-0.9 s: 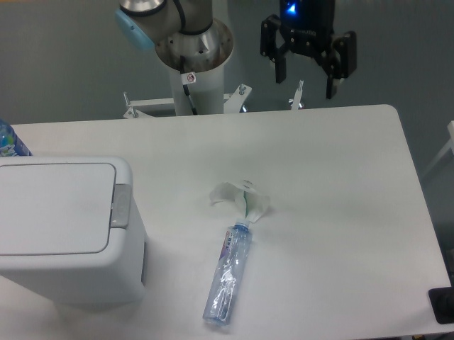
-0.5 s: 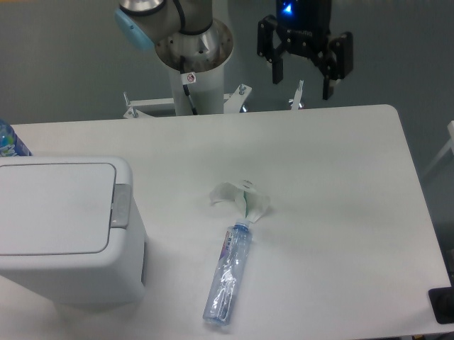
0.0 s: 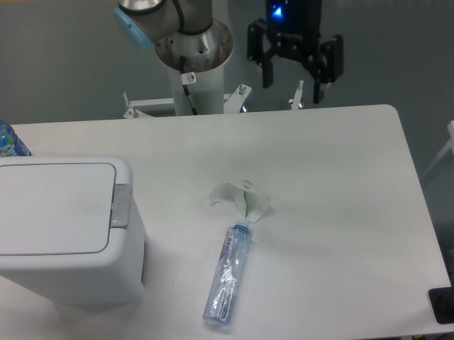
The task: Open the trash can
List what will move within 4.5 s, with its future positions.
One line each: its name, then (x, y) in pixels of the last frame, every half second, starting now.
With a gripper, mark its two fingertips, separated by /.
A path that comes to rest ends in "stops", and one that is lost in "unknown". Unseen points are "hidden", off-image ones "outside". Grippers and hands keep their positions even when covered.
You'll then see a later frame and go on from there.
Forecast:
white trash can lid: (54, 208) (54, 208) (54, 208) (54, 208) (54, 208) (54, 208) (52, 206) (44, 200) (22, 197) (3, 195)
gripper: (318, 98)/(272, 84) (295, 122)/(242, 116) (261, 153)/(205, 154) (215, 183)/(158, 182) (190, 203)/(134, 201) (183, 207)/(127, 204) (184, 209)/(129, 207) (184, 210)/(129, 207) (184, 210)/(129, 207) (216, 205)/(158, 203)

